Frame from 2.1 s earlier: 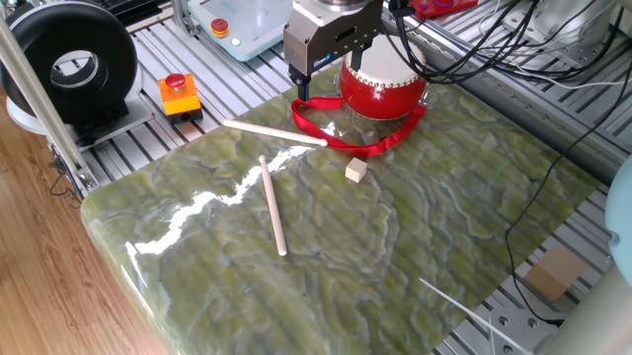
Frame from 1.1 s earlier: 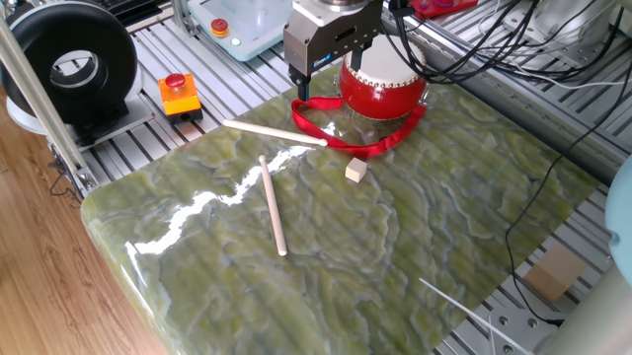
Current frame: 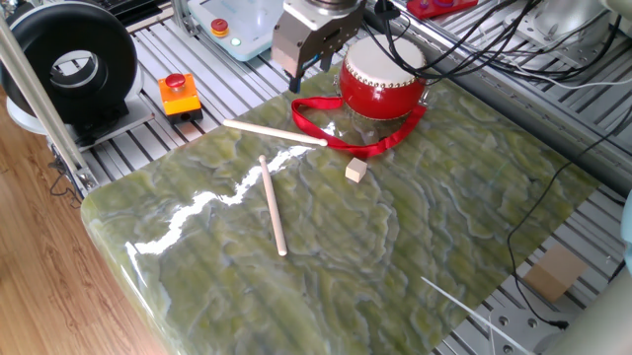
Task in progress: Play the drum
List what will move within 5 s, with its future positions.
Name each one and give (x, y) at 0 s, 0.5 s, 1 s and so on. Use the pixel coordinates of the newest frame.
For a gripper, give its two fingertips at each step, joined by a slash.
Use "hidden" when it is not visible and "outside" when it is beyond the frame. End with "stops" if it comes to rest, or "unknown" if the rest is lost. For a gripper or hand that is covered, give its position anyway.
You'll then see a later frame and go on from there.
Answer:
gripper: (306, 77)/(310, 74) (310, 81)/(313, 79) (311, 83)/(314, 81) (315, 84)/(318, 81) (316, 84)/(318, 81) (319, 82)/(322, 80) (316, 85)/(319, 83) (312, 89)/(315, 86) stops

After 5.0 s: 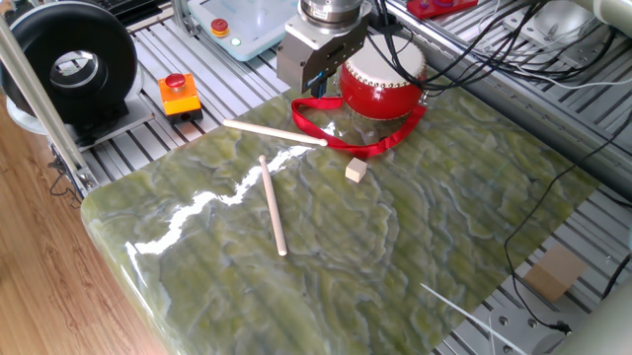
gripper: (315, 90)/(318, 88) (284, 62)/(287, 60) (271, 61)/(273, 58) (277, 84)/(279, 82) (280, 90)/(283, 87) (275, 93)/(278, 91) (266, 93)/(268, 91) (266, 97)/(268, 95) (276, 112)/(277, 110) (275, 125)/(276, 122) (275, 124)/(276, 121)

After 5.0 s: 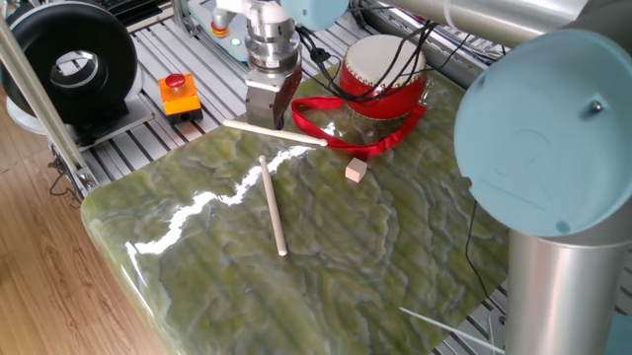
gripper: (276, 124)/(277, 121) (266, 125)/(267, 123) (255, 133)/(257, 130) (261, 119)/(262, 116) (269, 110)/(270, 107) (274, 118)/(275, 116) (271, 122)/(274, 115) (264, 128)/(272, 114) (271, 128)/(276, 120) (269, 130)/(273, 123) (262, 131)/(266, 123)

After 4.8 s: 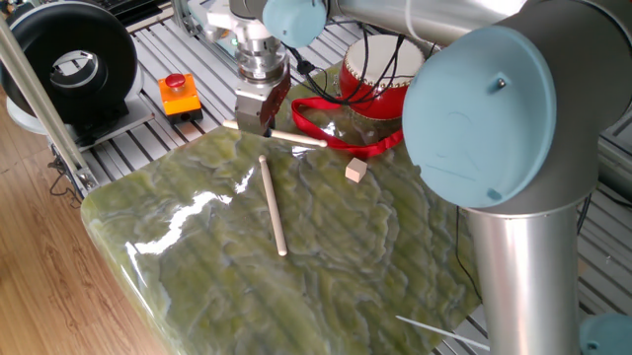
wooden drumstick: (275, 133) (274, 136) (276, 134) (276, 134) (276, 135) (276, 135) (276, 134) (271, 115) (267, 99) (262, 91) (263, 90)
gripper: (266, 131)/(270, 123) (261, 130)/(265, 123) (266, 129)/(270, 122) (268, 132)/(272, 124) (267, 134)/(272, 126) (269, 132)/(270, 129) (269, 131)/(271, 128) (266, 115)/(268, 113) (259, 97)/(261, 95) (256, 88)/(257, 86) (254, 86)/(256, 84)

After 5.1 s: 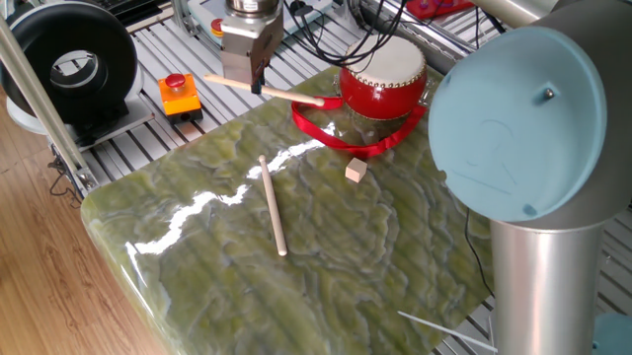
wooden drumstick: (264, 90) (264, 90) (265, 91) (267, 91) (270, 91) (277, 84) (310, 50) (350, 40) (364, 40) (357, 44) (350, 41)
gripper: (255, 86)/(256, 84) (256, 87)/(257, 85) (257, 87)/(259, 85) (258, 86)/(261, 84) (262, 87)/(264, 85) (265, 79)/(267, 77) (303, 39)/(305, 38) (349, 34)/(351, 32) (363, 37)/(365, 35) (348, 43)/(349, 41) (342, 44)/(344, 43)

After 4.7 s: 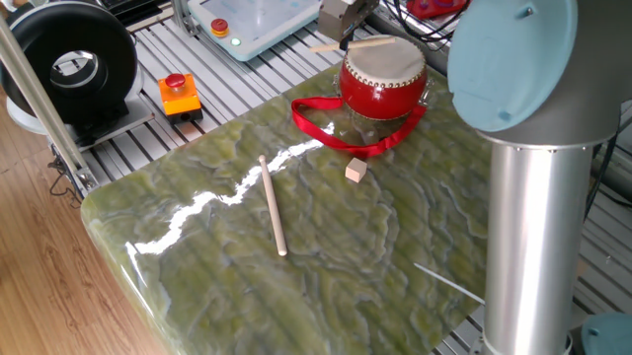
wooden drumstick: (352, 45) (348, 39) (343, 31) (338, 24) (344, 25) (353, 30) (363, 34) (368, 36) (372, 37) (376, 39) (389, 45)
gripper: (344, 44)/(346, 42) (341, 41)/(343, 40) (329, 26)/(332, 25) (329, 23)/(331, 22) (334, 27)/(336, 26) (342, 31)/(344, 29) (353, 33)/(354, 32) (358, 36)/(360, 34) (354, 36)/(356, 34) (360, 38)/(362, 37) (384, 46)/(385, 44)

